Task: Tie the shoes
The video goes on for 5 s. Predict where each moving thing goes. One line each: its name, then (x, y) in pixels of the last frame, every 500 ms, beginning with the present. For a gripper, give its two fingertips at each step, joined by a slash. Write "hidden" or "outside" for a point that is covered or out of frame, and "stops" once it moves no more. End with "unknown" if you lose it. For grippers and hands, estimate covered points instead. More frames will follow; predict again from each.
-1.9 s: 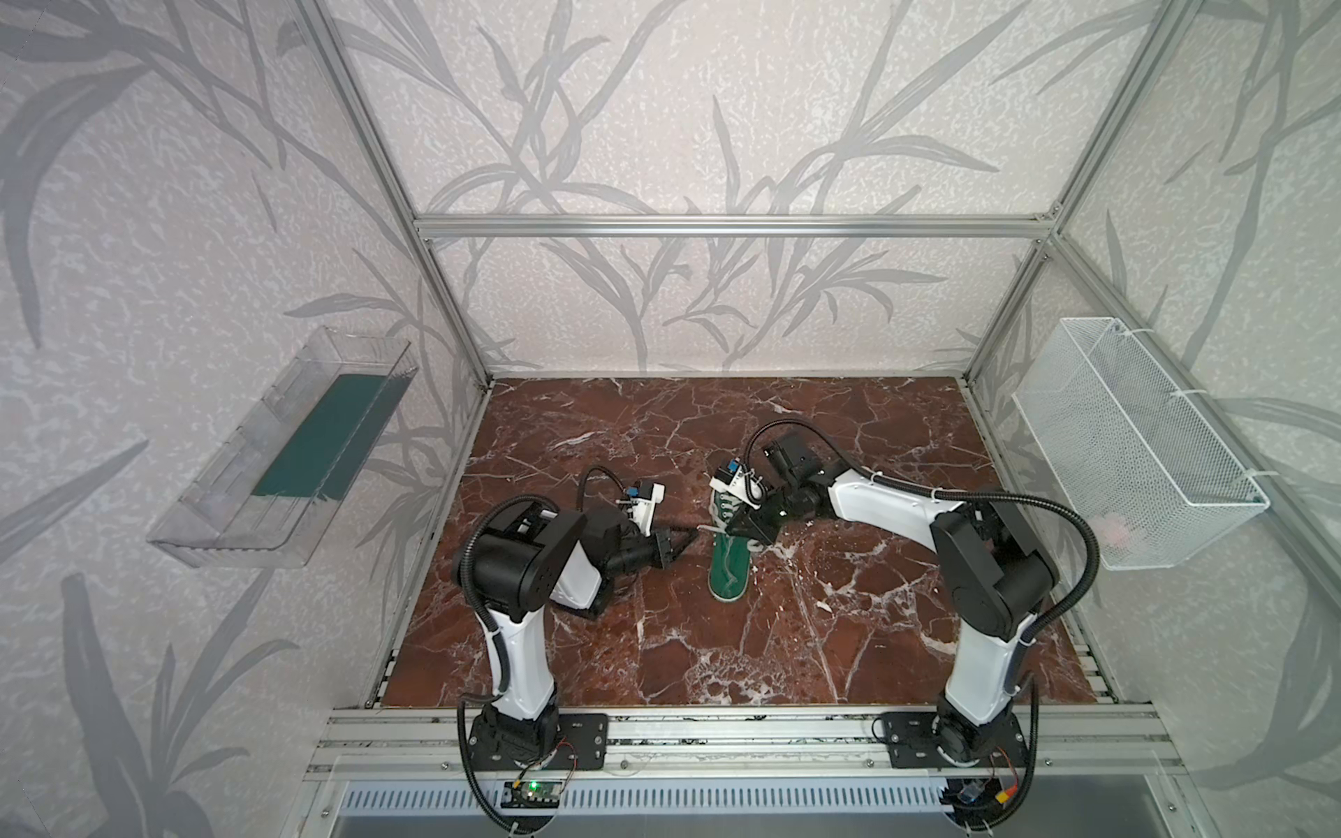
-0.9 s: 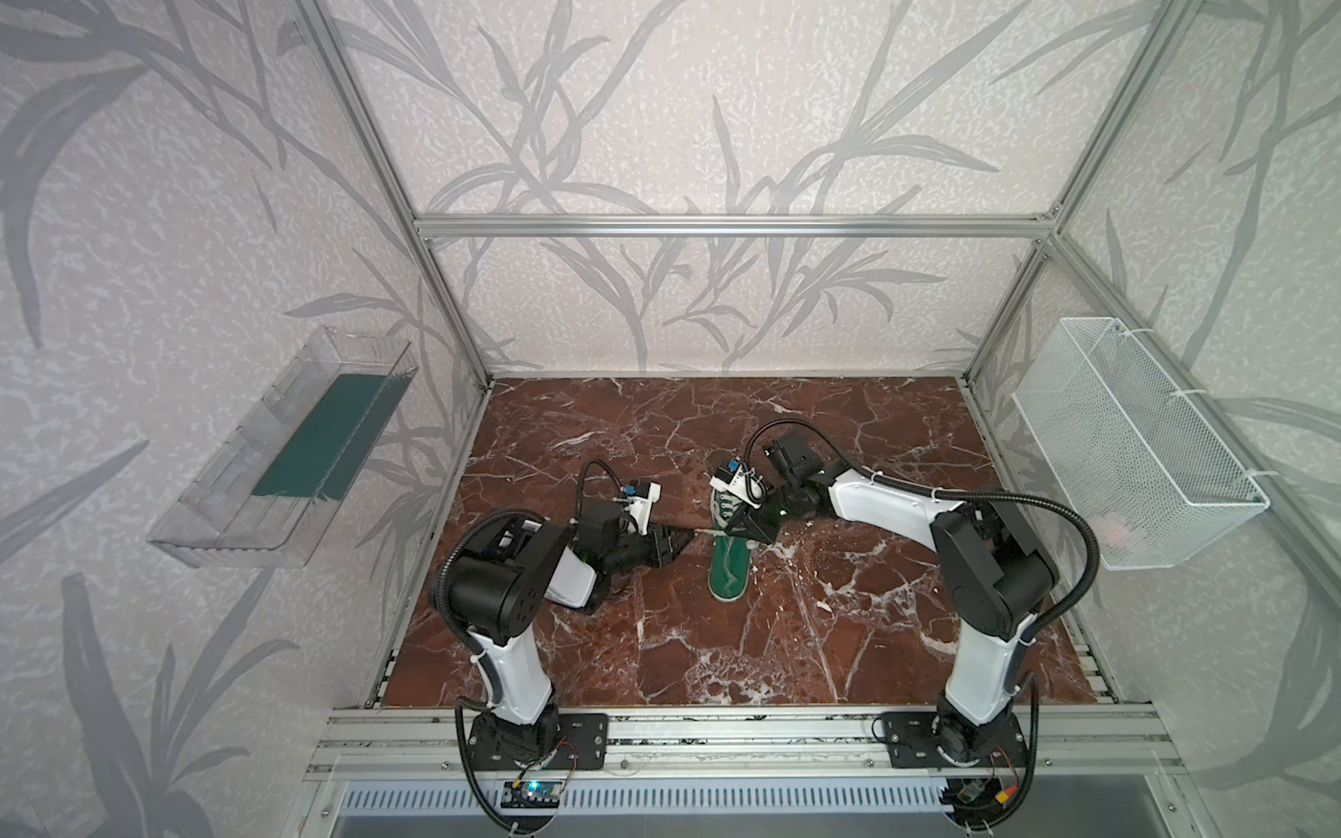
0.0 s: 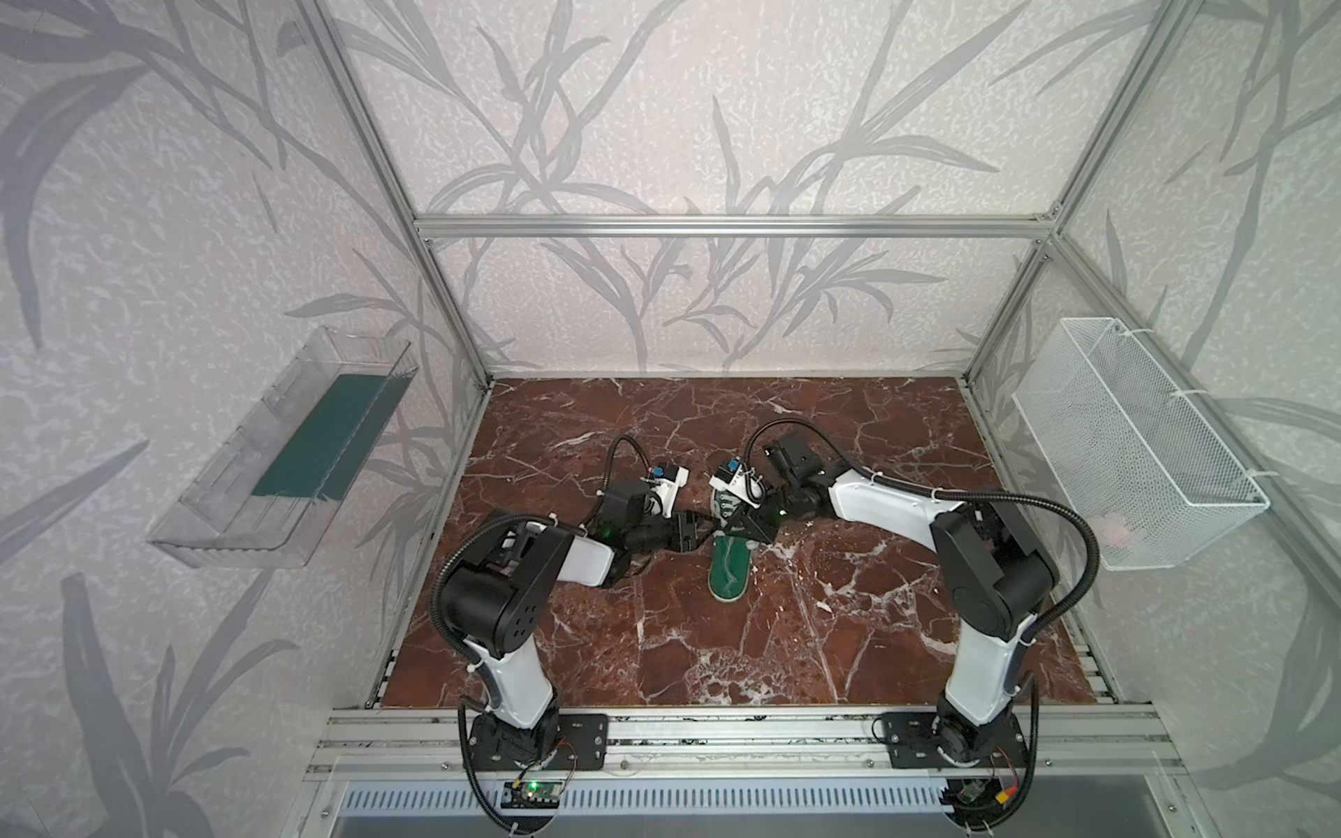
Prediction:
robot's right gripper: (724, 532)/(728, 525) (725, 532)/(728, 526) (725, 532)/(728, 526) (725, 532)/(728, 526) (725, 532)/(728, 526) (725, 532)/(728, 527) (723, 527)/(729, 517) (718, 513)/(723, 505) stops

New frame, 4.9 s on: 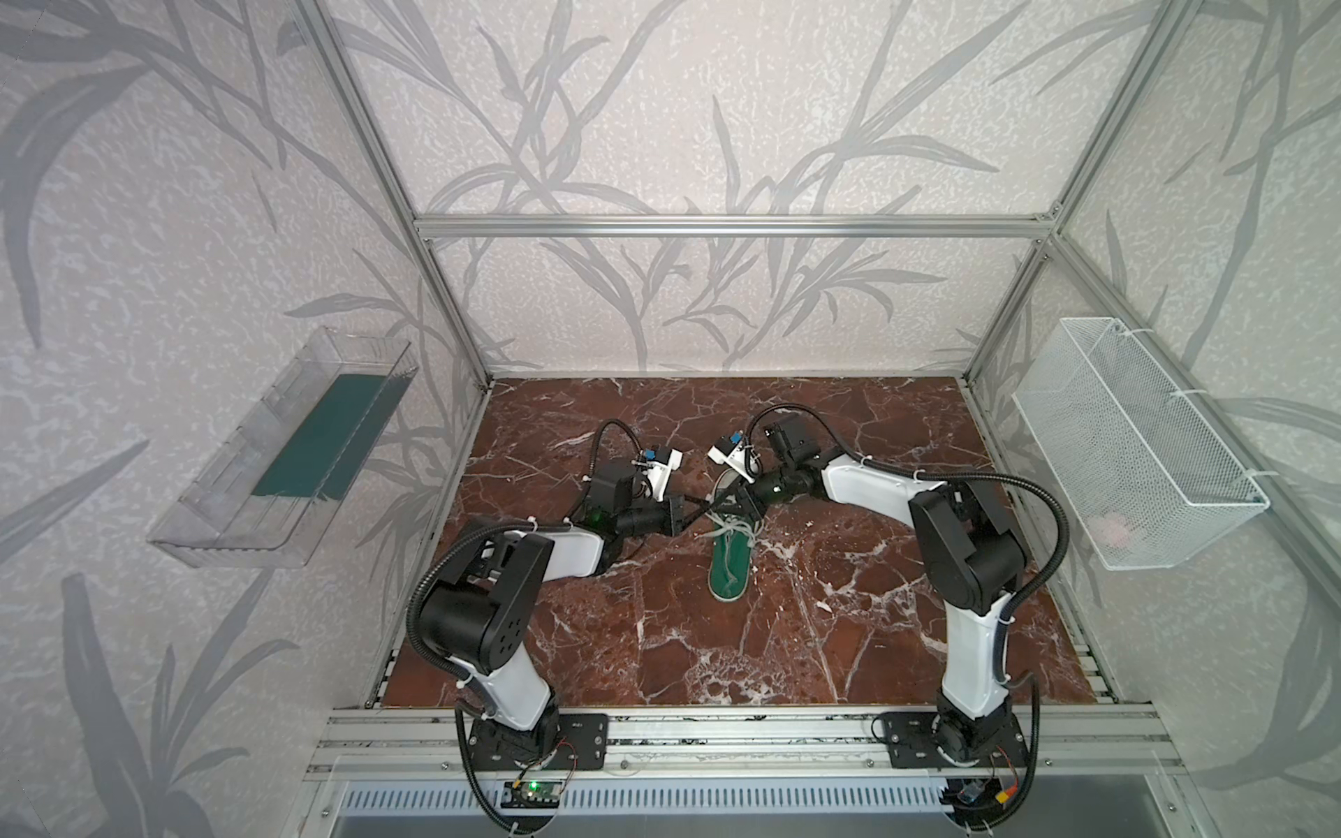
robot's right gripper: (712, 508)/(713, 508) (713, 500)/(713, 500) (711, 496)/(711, 496) (709, 494)/(709, 494) (723, 501)/(730, 492) (752, 520)/(758, 512) (753, 528)/(759, 519) (741, 522)/(747, 514) (737, 522)/(741, 516) stops

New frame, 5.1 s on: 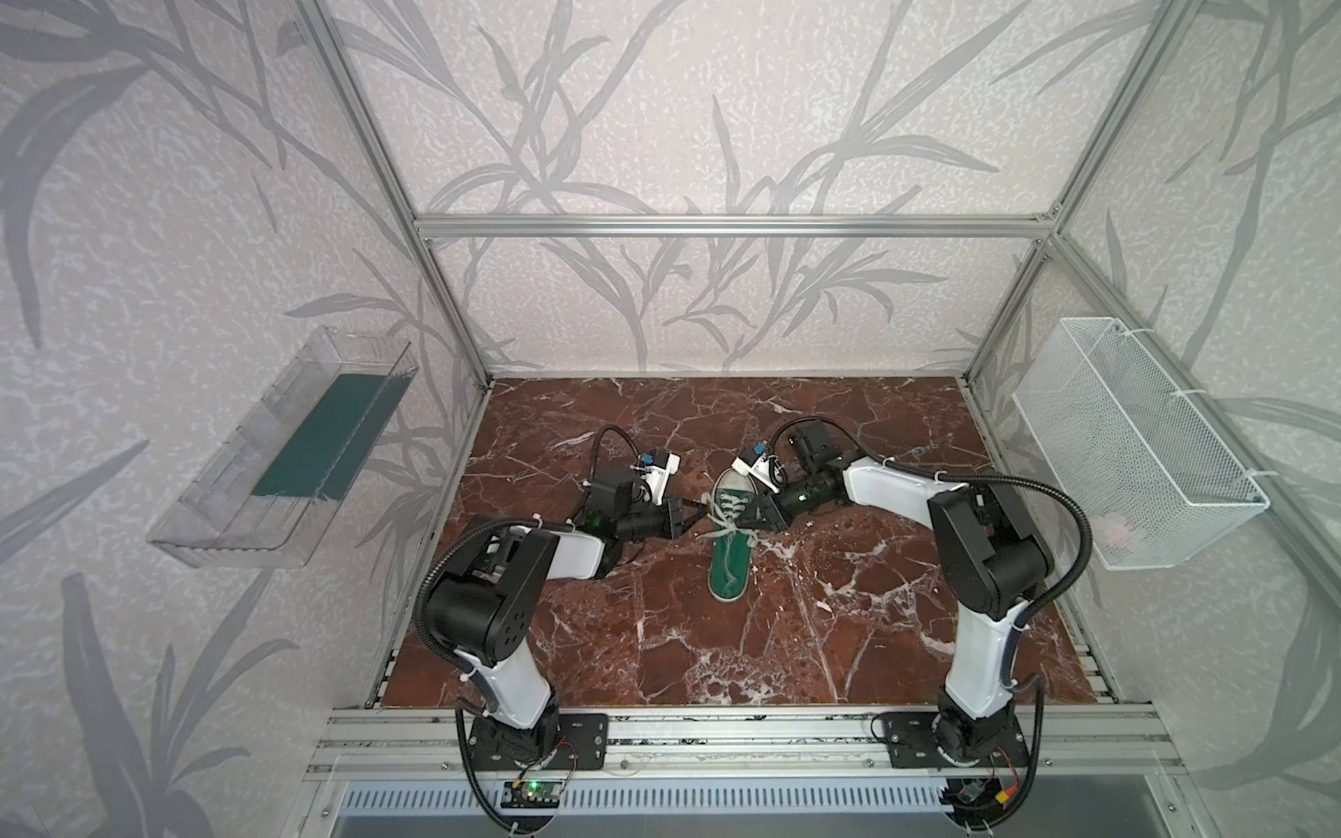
robot's left gripper: (706, 509)/(707, 509) (706, 509)/(707, 509) (706, 509)/(707, 509) (703, 508)/(703, 508) (699, 517)/(699, 517) (695, 521)/(695, 521) (685, 517)/(697, 517) (651, 501)/(677, 502) (635, 508)/(664, 509) (631, 507)/(661, 507) (581, 477)/(629, 476)
robot's right gripper: (736, 524)/(737, 523) (736, 523)/(737, 522) (736, 522)/(737, 521) (740, 520)/(740, 520) (746, 529)/(746, 529) (749, 529)/(749, 529) (748, 533)/(757, 526) (765, 538)/(784, 538) (747, 528)/(766, 536) (736, 512)/(751, 520) (794, 480)/(827, 472)

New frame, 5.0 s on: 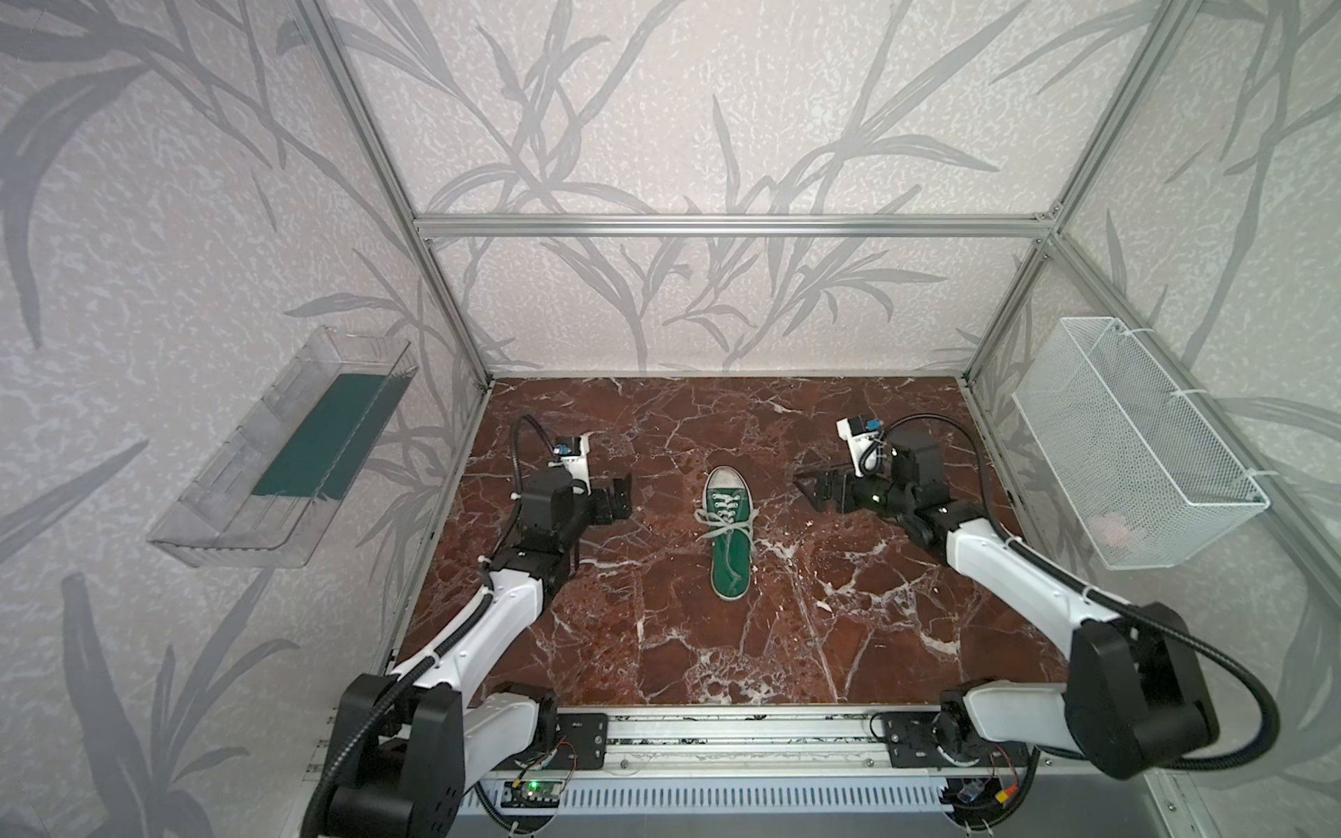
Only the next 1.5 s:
robot's left gripper: (581, 477)/(629, 476) (529, 487)/(582, 480) (529, 494)/(581, 487) (521, 492)/(571, 482)
robot's right gripper: (794, 480)/(827, 472) (873, 485)/(923, 485) (862, 505)/(909, 501) (858, 492)/(905, 486)

